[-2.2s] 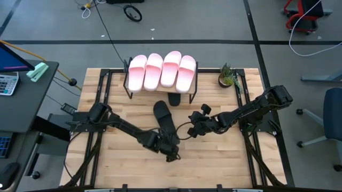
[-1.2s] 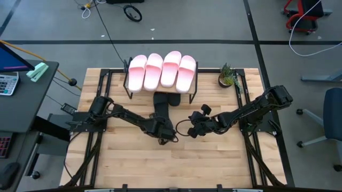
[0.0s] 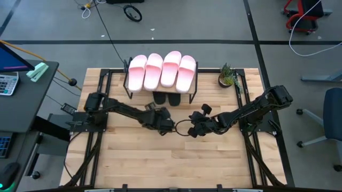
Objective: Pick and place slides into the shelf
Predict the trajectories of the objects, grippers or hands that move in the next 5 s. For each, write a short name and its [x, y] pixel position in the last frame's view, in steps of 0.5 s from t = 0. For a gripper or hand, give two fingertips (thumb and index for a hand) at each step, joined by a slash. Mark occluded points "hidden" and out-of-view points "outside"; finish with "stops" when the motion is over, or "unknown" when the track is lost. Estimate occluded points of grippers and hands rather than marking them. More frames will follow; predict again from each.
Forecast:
wooden shelf with black frame: [161, 79] [161, 79] [160, 79] [157, 79] [156, 79] [152, 79] stops
pink slide sandal: [137, 73] [137, 73] [135, 73] [133, 73] [131, 73] [128, 73] stops
pink slide sandal: [153, 71] [153, 71] [152, 71] [149, 71] [147, 71] stops
pink slide sandal: [170, 69] [170, 69] [169, 69] [167, 69] [165, 69] [162, 69] stops
pink slide sandal: [186, 74] [186, 74] [184, 74] [182, 74] [180, 74] [177, 74] stops
robot's left gripper: [160, 115]/[160, 115] [143, 116]/[143, 117] [141, 117]/[141, 117] [140, 117]/[141, 117] [140, 117]/[140, 117] [141, 115]/[141, 115] [142, 113]/[142, 113] [143, 114]/[143, 114] [142, 119]/[142, 120] [135, 104]/[136, 105] [124, 105]/[124, 106]
robot's right gripper: [189, 117]/[189, 117] [196, 108]/[196, 108] [195, 94]/[195, 94] [192, 91]/[192, 91] [188, 89]/[188, 89] [186, 89]/[186, 89] [184, 92]/[184, 92] [192, 94]/[192, 94] [205, 110]/[205, 109] [214, 112]/[214, 112] [221, 117]/[221, 117]

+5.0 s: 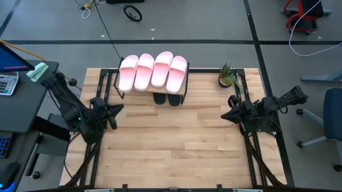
robot's left gripper: [124, 105]/[124, 106] [122, 107]/[123, 107] [119, 101]/[120, 102] [118, 99]/[119, 99] [120, 102]/[121, 103] [120, 108]/[121, 109] [120, 118]/[120, 118] [120, 117]/[120, 119] [120, 121]/[120, 122] [122, 109]/[123, 110] [119, 94]/[121, 95]

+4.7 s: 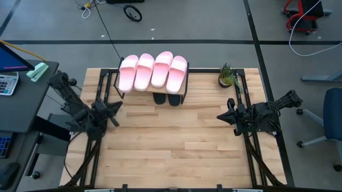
robot's left gripper: [122, 102]/[123, 103] [118, 92]/[119, 93] [114, 87]/[115, 88] [116, 88]/[117, 89] [132, 98]/[132, 99] [136, 114]/[136, 115] [134, 106]/[134, 107] stops

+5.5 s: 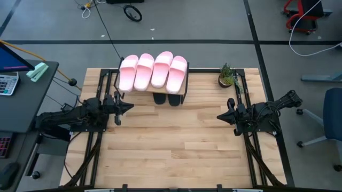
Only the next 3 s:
human hand: outside outside outside outside outside [0, 182]/[7, 179] [0, 176]/[7, 171]

